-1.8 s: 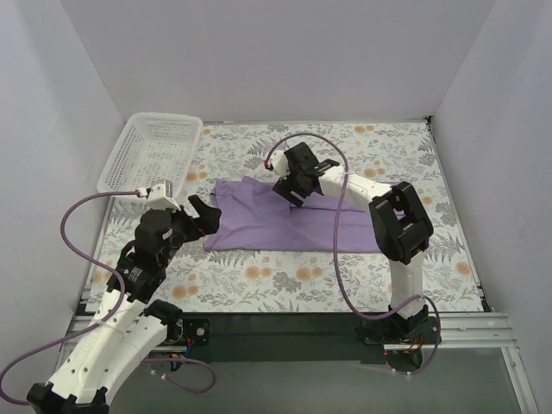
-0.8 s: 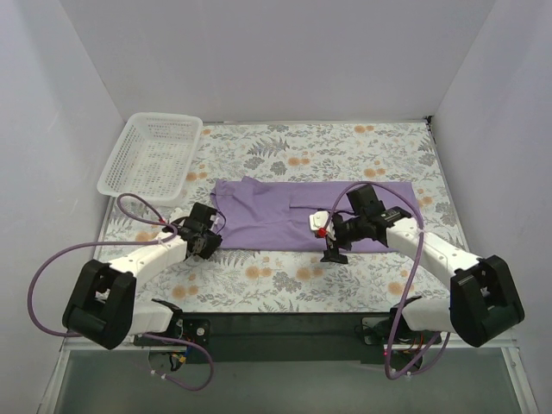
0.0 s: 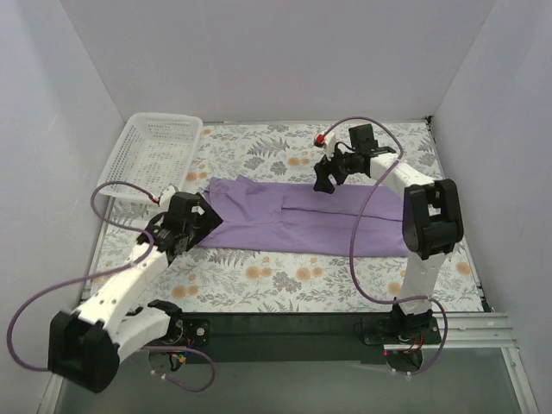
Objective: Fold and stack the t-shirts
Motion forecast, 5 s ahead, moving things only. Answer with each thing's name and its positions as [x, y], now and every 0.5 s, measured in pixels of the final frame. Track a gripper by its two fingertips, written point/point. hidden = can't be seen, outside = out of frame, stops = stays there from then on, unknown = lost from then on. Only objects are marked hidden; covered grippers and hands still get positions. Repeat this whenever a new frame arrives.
purple t-shirt: [308, 217] [308, 217] [313, 217] [352, 220] [355, 219] [341, 213] [327, 207] [327, 207] [327, 207] [327, 207] [322, 214]
robot's left gripper: [199, 235]/[218, 219] [210, 243]/[230, 230] [215, 246]/[233, 233] [238, 241]/[250, 230] [263, 204]/[263, 204] [236, 163]/[245, 157] [203, 153]/[222, 145] [202, 211]/[219, 203] [207, 226]/[223, 218] [209, 233]/[224, 224] [209, 233]/[224, 224]
robot's right gripper: [314, 189]/[324, 174] [332, 192]/[343, 183] [353, 190]/[353, 190] [403, 211]/[414, 209] [401, 212]/[415, 207] [359, 219]/[368, 207] [318, 251]/[323, 233] [319, 250]/[319, 249] [270, 268]/[270, 256] [329, 264]/[334, 244] [328, 257]/[328, 257]

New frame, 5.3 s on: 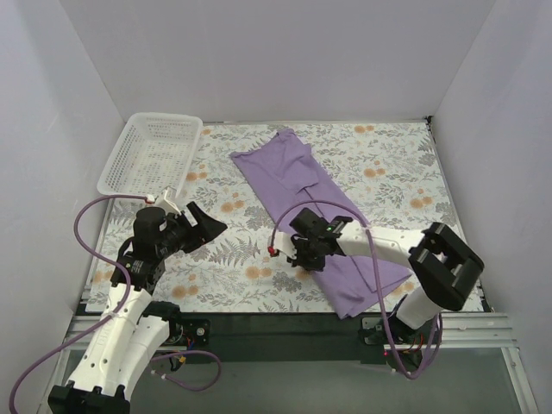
purple t-shirt: [317, 223] [303, 229] stops
robot's left gripper: [211, 233]/[225, 225] [219, 237]/[232, 227] [244, 246]/[257, 242] stops
robot's right gripper: [306, 269]/[306, 269] [293, 249]/[295, 224] [336, 187]/[347, 180] [315, 153]/[326, 157] [310, 151]/[315, 154] [313, 153]/[313, 153] [314, 149]/[314, 149] [309, 148]/[309, 148] [299, 146]/[299, 146] [274, 168]/[280, 166] [295, 165]/[299, 152]

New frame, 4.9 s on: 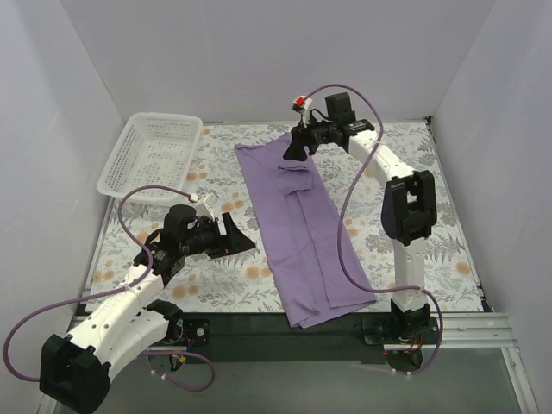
robot's left gripper: [241, 247]/[255, 244] [273, 267]/[284, 278] [287, 308]/[295, 332] [283, 302]/[286, 326] [287, 304]/[287, 327] [298, 311]/[297, 332] [302, 318]/[302, 327] [302, 319]/[302, 327] [302, 317]/[302, 326] [299, 303]/[300, 313] [297, 303]/[297, 314]
robot's right gripper: [283, 157]/[290, 146] [336, 256]/[336, 227] [351, 263]/[355, 235] [354, 260]/[360, 233] stops

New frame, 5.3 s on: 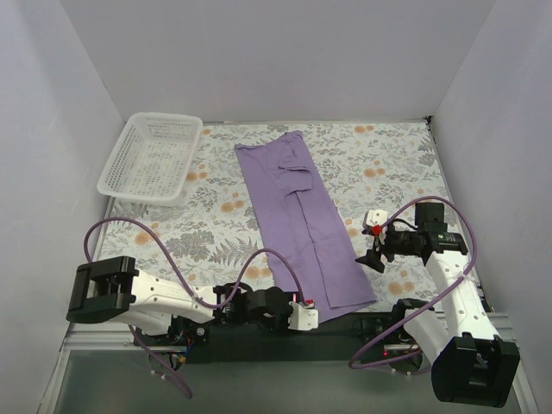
purple t-shirt: [303, 229] [303, 229] [303, 229] [303, 229] [303, 229] [303, 229] [302, 227] [297, 216] [292, 197] [289, 193] [289, 192]
robot's left gripper: [297, 305]/[296, 320] [297, 312]/[296, 326] [298, 312]/[298, 323] [298, 316]/[298, 316] [297, 315]/[297, 315] [298, 314]/[298, 314] [298, 314]/[298, 314] [292, 279]/[292, 279] [273, 212]/[273, 212] [270, 202]/[270, 202] [265, 198]/[265, 198]
robot's right gripper: [355, 259]/[362, 232] [355, 259]/[362, 232] [355, 259]/[362, 232] [355, 259]/[362, 232] [360, 278]/[358, 251] [367, 309]/[354, 290] [362, 300]/[362, 299] [345, 253]/[345, 253] [319, 191]/[319, 191] [317, 181]/[317, 181] [314, 177]/[314, 177]

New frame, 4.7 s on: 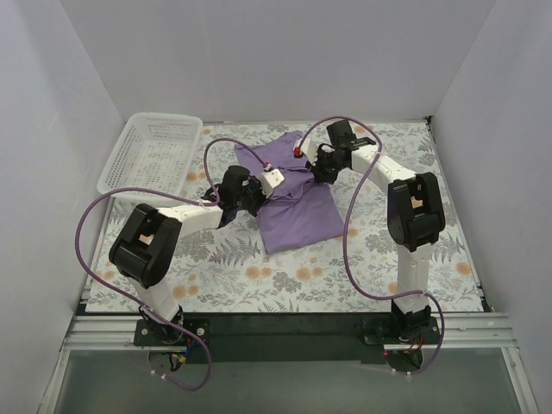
robot's left gripper: [269, 200]/[269, 200] [264, 198]/[264, 198] [245, 164]/[263, 176] [258, 228]/[270, 243] [256, 241]/[268, 259] [244, 228]/[263, 250] [246, 230]/[264, 252] [249, 233]/[266, 255] [256, 239]/[270, 263] stops
robot's right gripper: [316, 180]/[316, 180] [313, 175]/[313, 175] [316, 174]/[328, 158] [339, 249]/[342, 224] [347, 250]/[352, 224] [351, 247]/[358, 220] stops

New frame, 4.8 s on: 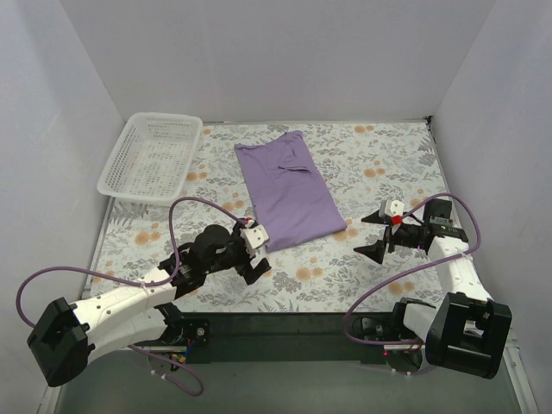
purple t-shirt: [289, 191] [289, 191] [289, 191] [289, 191] [289, 191] [289, 191] [289, 191] [289, 193] [294, 213] [301, 243] [300, 227]
robot's left gripper: [258, 241]/[272, 266] [259, 241]/[272, 266] [259, 242]/[272, 267] [264, 244]/[274, 269] [267, 231]/[276, 254] [272, 232]/[277, 251] [274, 238]/[277, 246] [274, 242]/[274, 242] [290, 280]/[290, 280] [294, 303]/[294, 303] [261, 224]/[261, 224]
robot's right gripper: [353, 247]/[361, 220] [354, 247]/[361, 220] [354, 247]/[361, 220] [354, 249]/[361, 221] [353, 251]/[360, 224] [348, 253]/[351, 226] [340, 236]/[337, 211] [331, 226]/[330, 221] [351, 261]/[351, 261] [356, 268]/[356, 268] [306, 187]/[306, 187]

